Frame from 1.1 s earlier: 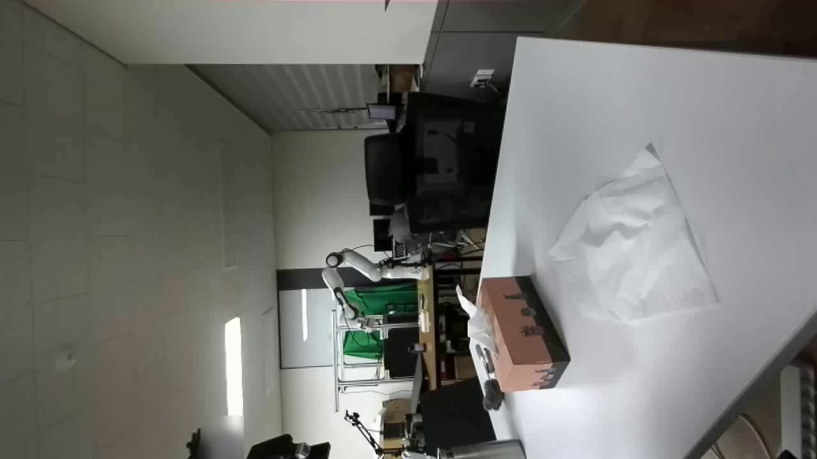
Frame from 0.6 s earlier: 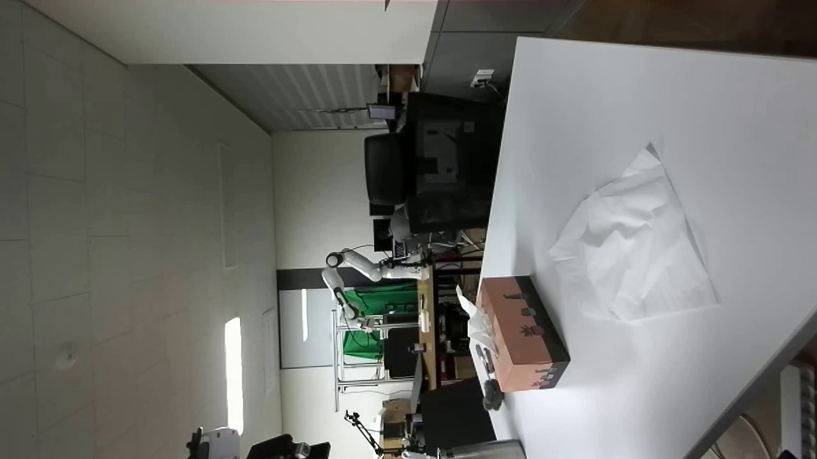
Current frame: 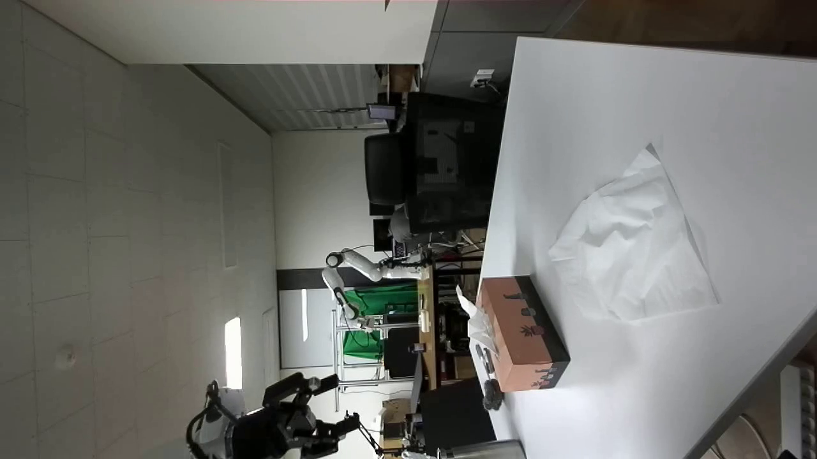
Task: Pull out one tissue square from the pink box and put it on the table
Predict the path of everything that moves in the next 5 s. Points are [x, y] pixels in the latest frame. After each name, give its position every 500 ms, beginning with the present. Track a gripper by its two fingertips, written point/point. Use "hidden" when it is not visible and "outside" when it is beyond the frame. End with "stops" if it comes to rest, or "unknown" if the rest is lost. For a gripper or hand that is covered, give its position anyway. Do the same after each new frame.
white tissue: [479, 321] [479, 321] [479, 321] [479, 321] [479, 321] [479, 321] [480, 325] [480, 329] [474, 316] [457, 289] [488, 245]
black robot gripper: [337, 380]/[357, 422] [364, 342]/[377, 381] [391, 305]/[396, 341] [406, 300]/[411, 333] [428, 296]/[432, 327] [472, 283]/[472, 313] [489, 301]/[488, 308] [487, 307]/[486, 311] [451, 293]/[448, 298] [421, 264]/[419, 269] [457, 225]/[453, 231]

